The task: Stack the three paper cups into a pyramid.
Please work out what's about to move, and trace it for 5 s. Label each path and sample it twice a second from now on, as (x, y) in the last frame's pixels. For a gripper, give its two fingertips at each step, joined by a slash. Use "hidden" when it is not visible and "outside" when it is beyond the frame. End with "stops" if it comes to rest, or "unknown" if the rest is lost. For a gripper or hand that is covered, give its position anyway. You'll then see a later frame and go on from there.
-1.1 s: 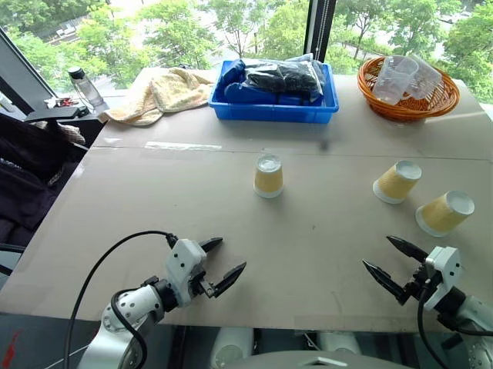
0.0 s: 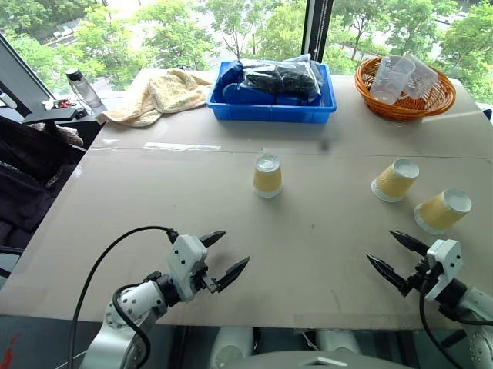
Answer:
yellow paper cup: (444, 213) (448, 214) (450, 219) (449, 216) (414, 214) (321, 226) (313, 231) (313, 234) (313, 234) (312, 234) (308, 233)
yellow paper cup: (394, 181) (394, 181) (394, 181) (394, 181) (394, 181) (394, 181) (394, 181) (393, 180) (391, 179) (376, 200) (350, 236)
left gripper: (226, 231)/(250, 257) (238, 188)/(254, 228) (256, 182)/(267, 229) (259, 189)/(269, 235) (252, 189)/(262, 234) (238, 187)/(247, 230) (247, 179)/(257, 223) (260, 162)/(273, 204) (260, 164)/(274, 203) (255, 170)/(268, 209) (248, 178)/(261, 216)
right gripper: (366, 254)/(390, 231) (436, 198)/(481, 188) (443, 198)/(487, 196) (437, 200)/(477, 200) (404, 204)/(437, 198) (311, 224)/(334, 199) (334, 201)/(360, 176) (377, 165)/(412, 154) (381, 169)/(410, 164) (368, 194)/(394, 183) (339, 240)/(366, 216)

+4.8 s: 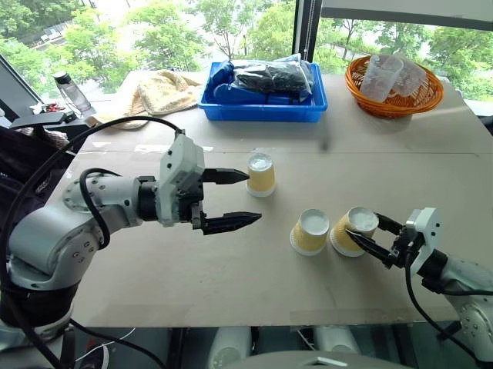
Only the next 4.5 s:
yellow paper cup: (354, 231) (349, 241) (354, 241) (354, 241) (354, 241) (354, 241) (354, 241) (354, 241) (354, 241) (348, 241)
yellow paper cup: (267, 176) (267, 176) (267, 176) (267, 176) (269, 175) (291, 183) (326, 199) (349, 211) (349, 212) (342, 214)
left gripper: (250, 177)/(262, 215) (246, 174)/(261, 209) (243, 157)/(267, 180) (248, 154)/(275, 168) (258, 156)/(281, 166) (285, 163)/(305, 179) (326, 174)/(342, 202) (354, 184)/(366, 218) (366, 169)/(375, 213) (264, 172)/(282, 196)
right gripper: (345, 230)/(371, 211) (338, 251)/(364, 220) (356, 245)/(374, 206) (364, 218)/(385, 180) (363, 221)/(384, 187) (370, 228)/(392, 194) (381, 240)/(403, 204) (388, 246)/(410, 210) (388, 245)/(410, 209) (397, 241)/(421, 215)

